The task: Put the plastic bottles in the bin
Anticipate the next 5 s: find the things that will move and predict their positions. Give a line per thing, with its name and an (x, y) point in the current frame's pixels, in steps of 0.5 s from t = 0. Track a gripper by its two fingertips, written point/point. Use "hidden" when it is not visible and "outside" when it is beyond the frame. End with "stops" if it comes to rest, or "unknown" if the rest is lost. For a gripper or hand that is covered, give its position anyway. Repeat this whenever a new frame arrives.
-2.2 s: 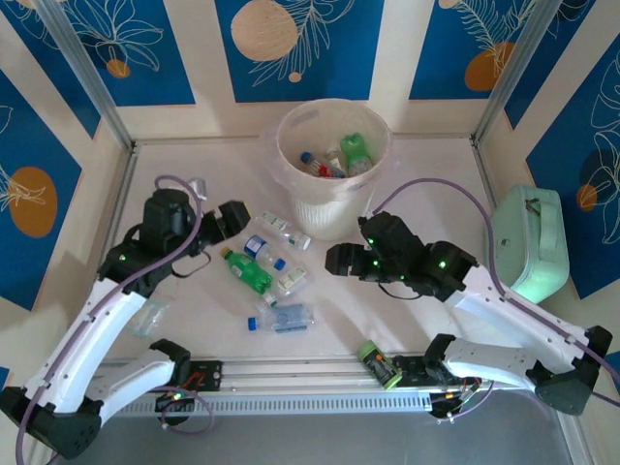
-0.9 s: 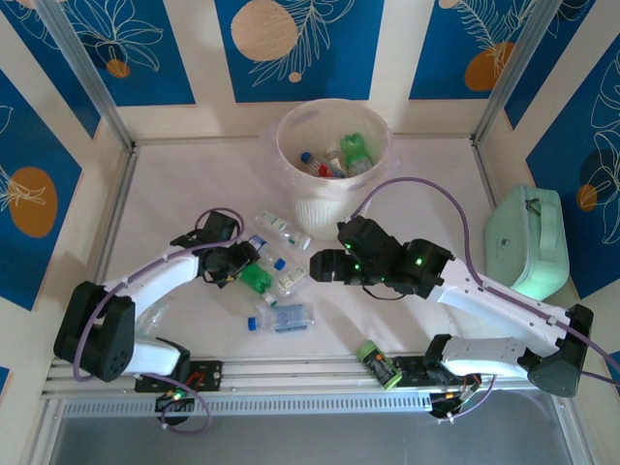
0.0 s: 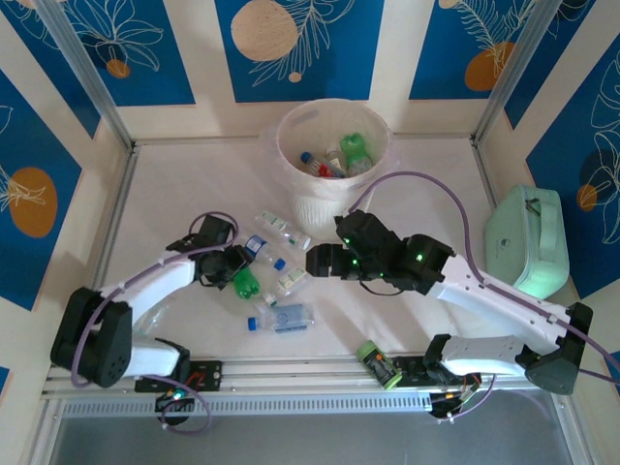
green soda bottle with yellow cap: (240, 272) (245, 231) (250, 189) (264, 189) (277, 190) (283, 190) (302, 174) (331, 147) (352, 129) (340, 147) (330, 149)
robot's left gripper: (231, 277)/(247, 263) (239, 225)/(250, 210) (255, 184)/(255, 173) (281, 181)/(276, 174) (293, 183)/(286, 178) (295, 184)/(288, 178) (298, 192)/(292, 181) (217, 191)/(238, 175) (220, 246)/(250, 230) (221, 256)/(251, 238) (233, 257)/(257, 240)
robot's right gripper: (312, 261)/(338, 262) (295, 247)/(320, 248) (285, 222)/(303, 229) (275, 212)/(288, 223) (273, 212)/(285, 223) (276, 213)/(284, 221) (280, 216)/(290, 223) (312, 175)/(323, 183) (342, 140)/(353, 153) (345, 129)/(361, 150) (320, 183)/(339, 190)

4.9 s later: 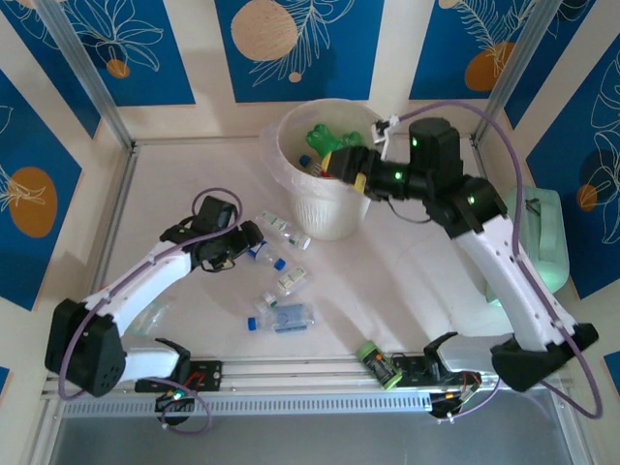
clear bottle with dark blue label: (263, 252) (263, 252) (258, 256) (253, 260) (254, 261) (262, 238) (268, 212) (269, 212) (270, 213) (271, 213) (286, 186)
robot's left gripper: (230, 255)/(255, 238) (240, 256)/(263, 239) (241, 257)/(262, 242) (241, 258)/(257, 245) (242, 255)/(255, 244) (254, 227)/(262, 213) (263, 207)/(264, 193) (269, 207)/(268, 193) (273, 210)/(270, 196) (273, 217)/(269, 192) (245, 218)/(255, 194)
robot's right gripper: (326, 163)/(344, 174) (309, 237)/(331, 237) (306, 249)/(329, 249) (306, 252)/(327, 252) (304, 255)/(325, 254) (300, 250)/(320, 252) (293, 240)/(309, 245) (281, 231)/(295, 236) (280, 230)/(289, 234) (282, 231)/(289, 234) (305, 184)/(312, 187)

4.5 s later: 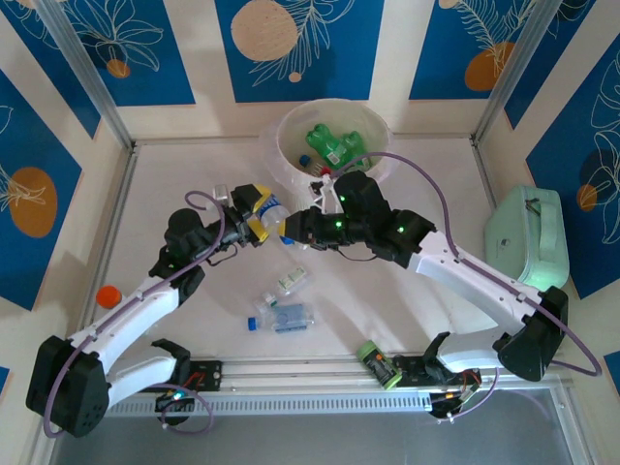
clear bottle with dark blue label: (271, 213) (286, 186) (301, 159) (309, 144) (301, 161) stops
clear bottle with white cap: (282, 230) (282, 230) (282, 230) (282, 230) (282, 230) (281, 231) (277, 237) (273, 237) (271, 211) (269, 192) (269, 179)
robot's left gripper: (273, 217)/(269, 192) (244, 218)/(255, 195) (237, 237)/(254, 215) (241, 244)/(258, 220) (248, 233)/(265, 210) (256, 233)/(274, 211) (258, 235)/(273, 218) (249, 246)/(263, 229) (248, 205)/(254, 187) (255, 178)/(252, 162) (260, 167)/(253, 155)
robot's right gripper: (282, 231)/(289, 234) (306, 183)/(313, 186) (320, 147)/(327, 150) (315, 144)/(332, 150) (320, 178)/(339, 181) (328, 205)/(347, 208) (331, 211)/(345, 214) (329, 222)/(342, 224) (310, 232)/(325, 235) (294, 209)/(313, 221) (287, 196)/(301, 210)

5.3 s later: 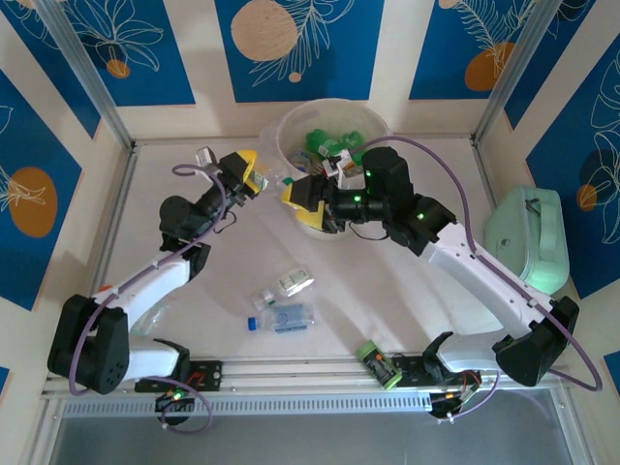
clear bottle with white cap: (272, 177) (279, 180) (280, 178) (318, 133) (347, 126) (353, 145) (353, 155) stops
robot's left gripper: (264, 165)/(256, 154) (272, 168)/(264, 158) (275, 168)/(267, 158) (248, 175)/(256, 158) (238, 223)/(256, 207) (235, 240)/(257, 226) (249, 266)/(275, 262) (265, 275)/(296, 284) (271, 272)/(300, 289) (281, 268)/(308, 287) (281, 269)/(304, 285)
robot's right gripper: (284, 198)/(297, 213) (285, 199)/(297, 212) (288, 200)/(295, 207) (329, 146)/(337, 153) (348, 131)/(358, 138) (356, 119)/(372, 133) (349, 136)/(366, 147) (341, 197)/(360, 206) (345, 220)/(363, 230) stops

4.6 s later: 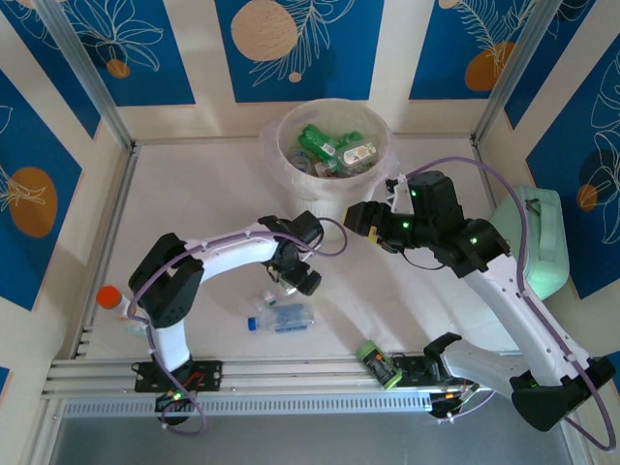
clear bottle with white cap: (288, 286) (287, 285) (286, 285) (285, 285) (285, 285) (279, 276) (271, 246) (275, 221) (277, 213) (278, 204) (293, 178)
robot's left gripper: (281, 269)/(307, 288) (282, 268)/(303, 283) (281, 263)/(300, 275) (276, 259)/(303, 276) (282, 269)/(302, 282) (283, 262)/(299, 272) (256, 213)/(274, 212) (267, 199)/(271, 187) (272, 186)/(270, 174) (274, 185)/(271, 173) (274, 195)/(272, 171)
robot's right gripper: (344, 221)/(363, 231) (345, 222)/(362, 231) (346, 222)/(362, 231) (343, 223)/(361, 232) (344, 223)/(362, 232) (345, 222)/(362, 231) (329, 230)/(345, 234) (298, 240)/(318, 240) (284, 235)/(306, 234) (282, 231)/(294, 230) (284, 229)/(295, 229)

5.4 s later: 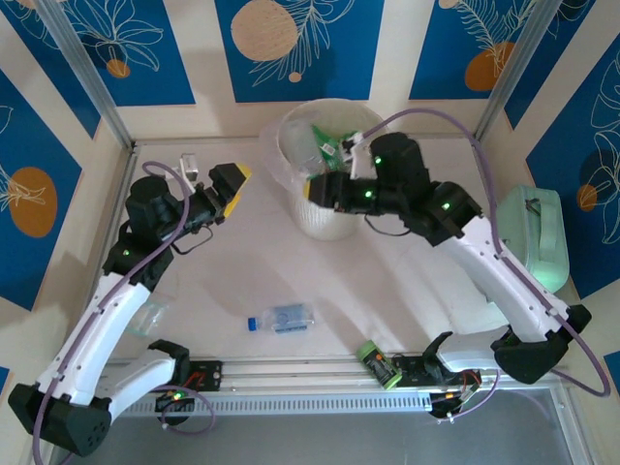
clear bottle with white cap: (304, 158) (340, 120) (334, 144) (326, 169) stops
light blue water bottle with blue cap: (283, 319) (283, 319) (283, 319) (283, 319) (283, 319) (283, 319) (282, 320) (283, 311) (264, 260) (266, 193) (294, 142)
robot's left gripper: (238, 193)/(248, 172) (227, 225)/(249, 213) (233, 246)/(258, 240) (259, 271)/(289, 280) (280, 294)/(303, 321) (292, 304)/(306, 337) (298, 305)/(306, 328) (299, 299)/(307, 317) (266, 230)/(284, 236) (252, 171)/(272, 174) (295, 81)/(316, 87)
robot's right gripper: (308, 191)/(319, 192) (337, 144)/(348, 149) (322, 135)/(342, 140) (338, 151)/(360, 157) (365, 185)/(388, 193) (372, 194)/(394, 207) (379, 196)/(396, 207) (379, 195)/(395, 205) (357, 213)/(376, 217) (363, 214)/(382, 217) (371, 219)/(389, 222)

